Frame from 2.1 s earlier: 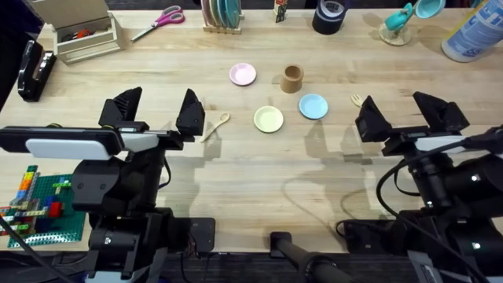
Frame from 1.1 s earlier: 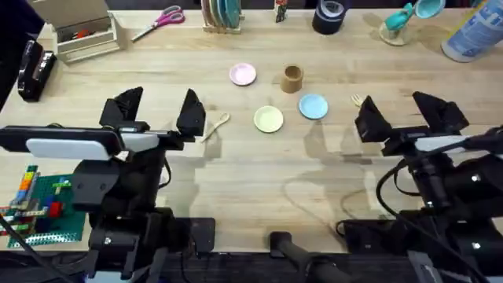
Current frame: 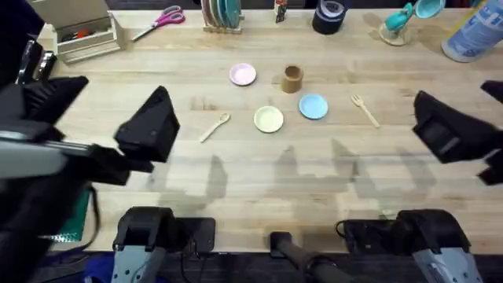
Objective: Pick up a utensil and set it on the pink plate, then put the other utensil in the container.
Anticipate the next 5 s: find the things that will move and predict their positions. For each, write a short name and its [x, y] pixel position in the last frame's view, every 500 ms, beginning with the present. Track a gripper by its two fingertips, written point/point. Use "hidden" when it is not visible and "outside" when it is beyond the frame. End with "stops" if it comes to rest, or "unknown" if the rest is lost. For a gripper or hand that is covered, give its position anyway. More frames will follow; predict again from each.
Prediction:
robot's left gripper: [86, 78]/[156, 86] [76, 68]/[151, 83] [114, 92]/[172, 104] [150, 92]/[196, 105] [184, 96]/[220, 112] [199, 104]/[229, 119] [201, 111]/[229, 127] [205, 117]/[231, 132] [204, 118]/[230, 133] [217, 126]/[217, 126] [214, 131]/[214, 131]
robot's right gripper: [425, 92]/[487, 83] [446, 68]/outside [434, 58]/[497, 53] stops

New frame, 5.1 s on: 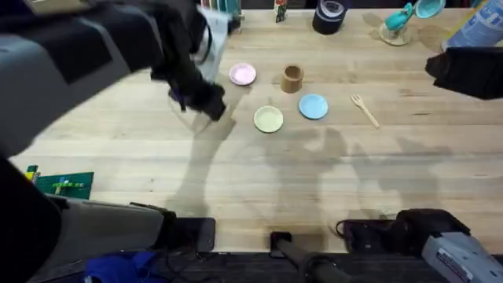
wooden spoon: [214, 117] [223, 74] [235, 65] [242, 68] [235, 67] stops
robot's left gripper: [214, 116]/[214, 116] [219, 67]/[219, 67] [239, 56]/[239, 56] [242, 67]/[242, 67] [233, 65]/[252, 73] [231, 59]/[258, 71] [217, 24]/[253, 42] [192, 34]/[235, 57] [155, 50]/[206, 93] [158, 74]/[209, 127] [195, 69]/[237, 116]
robot's right gripper: [434, 59]/[496, 54] [434, 59]/[496, 54] [435, 56]/[498, 51] [435, 56]/[498, 51] [435, 56]/[498, 51] [435, 56]/[498, 51] [435, 56]/[498, 51] [435, 56]/[498, 51] [435, 56]/[498, 51] [435, 56]/[498, 51] [427, 80]/[486, 75]

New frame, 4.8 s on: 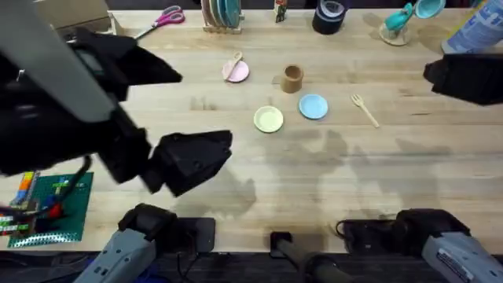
robot's left gripper: [182, 78]/[226, 127] [211, 68]/[249, 114] [217, 54]/[255, 102] [215, 51]/[254, 99] stops
robot's right gripper: [432, 65]/[493, 60] [416, 95]/[472, 88] [403, 106]/[455, 97] [383, 109]/[426, 96] [357, 118]/[391, 104] [361, 121]/[391, 107] [352, 117]/[379, 103] [347, 115]/[372, 101] [344, 116]/[371, 103] [358, 109]/[358, 109] [357, 112]/[357, 112]

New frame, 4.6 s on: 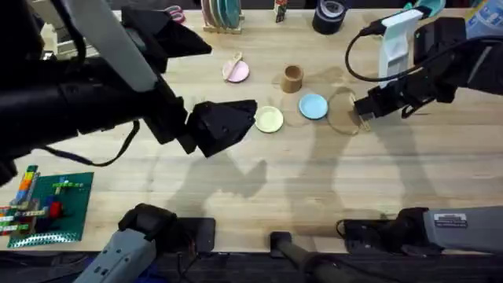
wooden fork: [359, 112] [358, 101] [356, 89] [354, 59] [350, 25] [328, 26] [307, 34] [299, 45] [291, 57] [284, 66] [284, 67]
robot's right gripper: [358, 109]/[358, 109] [357, 112]/[357, 112] [359, 92]/[359, 92] [352, 49]/[353, 49] [359, 16]/[360, 16] [325, 20]/[325, 20] [310, 31]/[310, 31] [301, 51]/[301, 51] [287, 60]/[287, 60] [284, 63]/[284, 63] [284, 69]/[285, 59]

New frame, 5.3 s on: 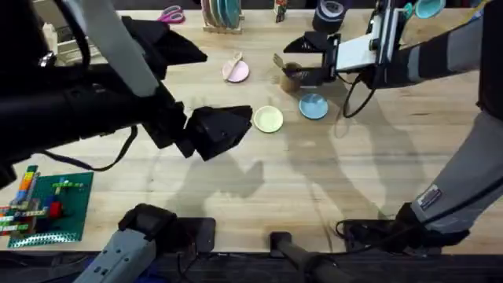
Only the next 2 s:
robot's right gripper: [285, 68]/[286, 53] [314, 39]/[320, 21] [318, 25]/[333, 1] [316, 55]/[330, 55] [347, 63]/[375, 57]

